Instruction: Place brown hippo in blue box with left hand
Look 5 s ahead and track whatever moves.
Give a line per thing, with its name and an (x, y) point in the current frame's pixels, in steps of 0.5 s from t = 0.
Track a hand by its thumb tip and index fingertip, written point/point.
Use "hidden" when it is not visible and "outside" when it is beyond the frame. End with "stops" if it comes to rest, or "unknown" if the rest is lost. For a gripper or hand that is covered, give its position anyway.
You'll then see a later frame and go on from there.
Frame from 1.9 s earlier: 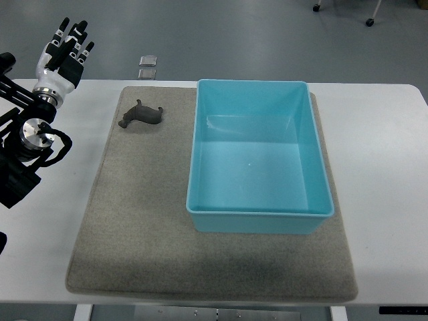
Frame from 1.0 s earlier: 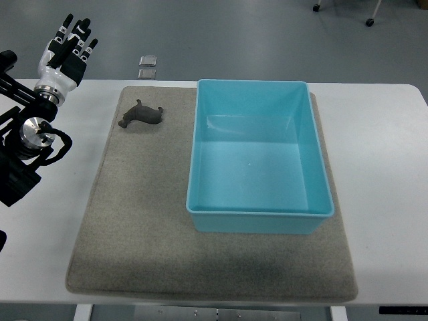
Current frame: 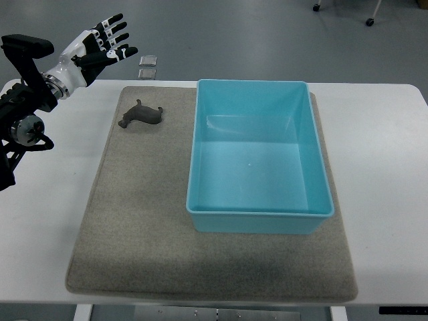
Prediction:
brown toy hippo: (142, 114) (142, 114) (142, 114) (142, 114) (142, 114) (142, 114) (142, 114) (141, 114) (153, 106) (173, 91) (194, 76)
black and white robot hand: (136, 50)/(122, 15) (142, 86)/(141, 41) (143, 108)/(150, 61) (142, 120)/(154, 77) (142, 125)/(155, 87) (141, 126)/(154, 93) (142, 125)/(154, 98) (142, 123)/(153, 102) (152, 114)/(163, 96) (172, 100)/(184, 81) (192, 85)/(204, 67)

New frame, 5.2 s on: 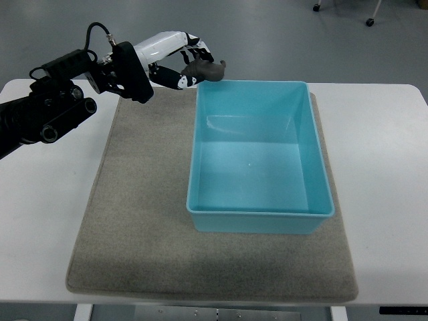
brown toy hippo: (203, 70) (225, 99) (247, 127) (265, 151) (265, 154) (265, 157) stops
black and white robot hand: (201, 79)/(213, 61) (222, 107)/(237, 89) (244, 135)/(261, 117) (257, 150)/(274, 131) (235, 106)/(237, 81) (213, 61)/(199, 32) (182, 29)/(159, 0) (135, 19)/(114, 1) (107, 17)/(87, 8) (108, 25)/(90, 18) (109, 32)/(94, 28)

